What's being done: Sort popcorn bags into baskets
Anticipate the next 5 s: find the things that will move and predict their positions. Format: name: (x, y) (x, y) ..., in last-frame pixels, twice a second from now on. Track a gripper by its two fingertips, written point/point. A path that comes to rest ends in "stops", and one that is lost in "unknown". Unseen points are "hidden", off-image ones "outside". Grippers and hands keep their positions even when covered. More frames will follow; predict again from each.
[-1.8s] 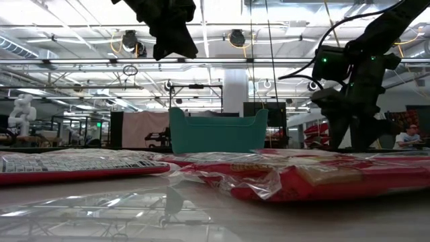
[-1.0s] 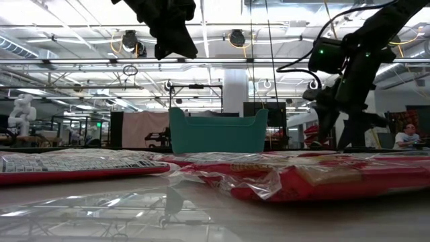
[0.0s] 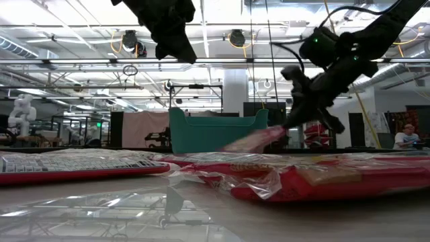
red popcorn bag: (253, 142) (237, 130) (233, 120) (234, 118) (234, 118) (234, 79) (233, 40) (232, 1) (228, 2) (224, 3) (227, 22)
robot's left gripper: (194, 62)/(195, 59) (210, 56)/(214, 48) (222, 83)/(223, 73) (235, 88)/(234, 80) (234, 91)/(234, 90) (223, 48)/(223, 47) outside outside outside (193, 2)/outside (181, 30)/(186, 20)
robot's right gripper: (281, 126)/(281, 126) (265, 100)/(265, 100) (257, 82)/(257, 82) (256, 79)/(256, 79) (256, 79)/(256, 79) (255, 56)/(256, 62) (258, 1)/(259, 13) outside/(241, 10) outside outside (250, 22)/(250, 22)

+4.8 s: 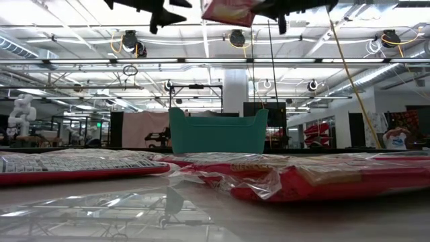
red popcorn bag: (230, 11) (222, 38) (214, 66) (217, 87) (219, 107) (222, 124) hidden hidden hidden hidden hidden
robot's left gripper: (185, 19)/(190, 6) (172, 52)/(177, 44) (151, 76)/(156, 72) (134, 101)/(139, 97) (135, 97)/(141, 92) (137, 95)/(142, 89) (121, 101)/(127, 96) (60, 126)/(65, 118) outside outside outside
robot's right gripper: (250, 12)/(250, 12) (246, 33)/(246, 34) (233, 65)/(233, 65) (234, 98)/(235, 98) (232, 107)/(232, 108) (233, 106)/(235, 110) (236, 71)/(238, 77) (246, 39)/(247, 47) (248, 40)/(248, 48) (254, 42)/(254, 50) (255, 43)/(254, 50)

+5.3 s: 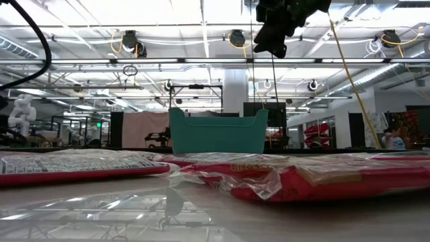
red popcorn bag: (30, 159) (43, 148) (61, 135) (99, 114) (136, 92) (155, 80) (182, 70) (202, 62) (218, 54) (215, 67) (210, 95)
robot's left gripper: outside outside outside (82, 96)/(82, 96) (113, 79)/(113, 79) (129, 71)/(129, 71) (139, 67)/(141, 65) (139, 74)/(145, 70) (140, 75)/(145, 71) (141, 79)/(147, 76) (141, 78)/(146, 75)
robot's right gripper: (254, 43)/(254, 50) (243, 34)/(243, 42) (224, 16)/(226, 26) (201, 30)/(203, 49) (188, 54)/(188, 77) (186, 66)/(186, 74) (207, 59)/(207, 60) (231, 44)/(231, 45) (237, 48)/(237, 49) (230, 61)/(230, 61) (225, 89)/(225, 90)

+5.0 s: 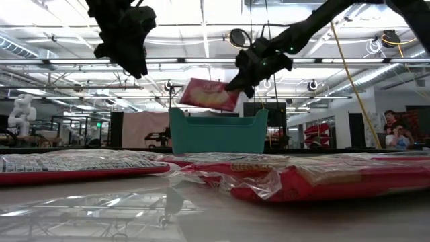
red popcorn bag: (210, 95) (213, 108) (215, 116) hidden hidden hidden hidden hidden hidden hidden hidden
red popcorn bag: (97, 157) (97, 157) (97, 157) (97, 157) (97, 157) (97, 157) (97, 157) (97, 157) (101, 156) (118, 149) (140, 133)
robot's left gripper: (141, 78)/(146, 75) (141, 78)/(146, 75) (136, 86)/(141, 83) (141, 84)/(147, 80) (130, 96)/(136, 92) (56, 135)/(72, 127) (32, 150)/(53, 139) (28, 166)/(34, 164) (35, 170)/(36, 171) (64, 149)/(64, 149) (87, 114)/(87, 114)
robot's right gripper: (225, 89)/(225, 90) (228, 106)/(228, 106) (229, 109)/(229, 110) (227, 111)/(228, 115) (221, 92)/(222, 97) (223, 80)/(224, 86) (223, 81)/(224, 87) (224, 81)/(225, 87) (224, 81)/(225, 87) (217, 75)/(218, 82) (208, 60)/(206, 69)

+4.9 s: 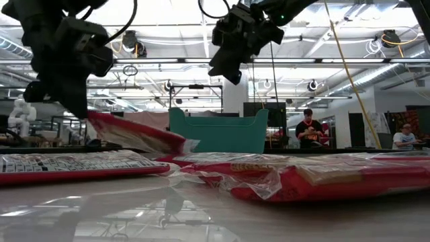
red popcorn bag: (138, 134) (148, 128) (161, 121) (162, 116) (160, 113) (159, 111) (166, 106) (189, 84) (197, 44) (206, 3) hidden
robot's left gripper: (84, 117)/(85, 117) (112, 101)/(112, 101) (143, 87)/(143, 87) (155, 72)/(155, 72) (156, 71)/(156, 71) (158, 68)/(158, 68) (167, 57)/(170, 49) (152, 37)/(158, 21) (152, 22)/(157, 7) (152, 7)/outside outside
robot's right gripper: (209, 64)/(209, 72) (199, 62)/(197, 72) (196, 85)/(193, 93) (194, 96)/(190, 100) (186, 88)/(183, 92) (180, 104)/(179, 106) (183, 102)/(183, 103) (204, 73)/(204, 73) (216, 36)/(216, 36) outside outside

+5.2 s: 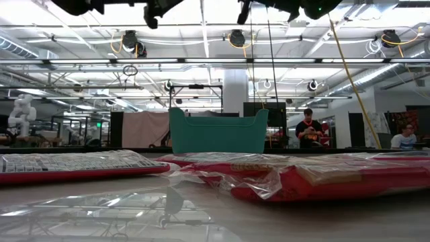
red popcorn bag: hidden hidden hidden (200, 7) (196, 21) (204, 36) (216, 43) (216, 48) (217, 58) (216, 71) (215, 93)
robot's left gripper: outside outside outside outside (164, 27)/(164, 26) (173, 29)/(173, 28) (188, 37)/(188, 36) (187, 42)/(187, 38) (170, 50)/(175, 39) (165, 55)/(170, 47) (165, 55)/(170, 47)
robot's right gripper: outside outside outside outside outside/(240, 4) outside (231, 19)/(231, 32) (230, 33)/(229, 34) (232, 48)/(232, 48) (232, 60)/(232, 60) (228, 89)/(228, 90)

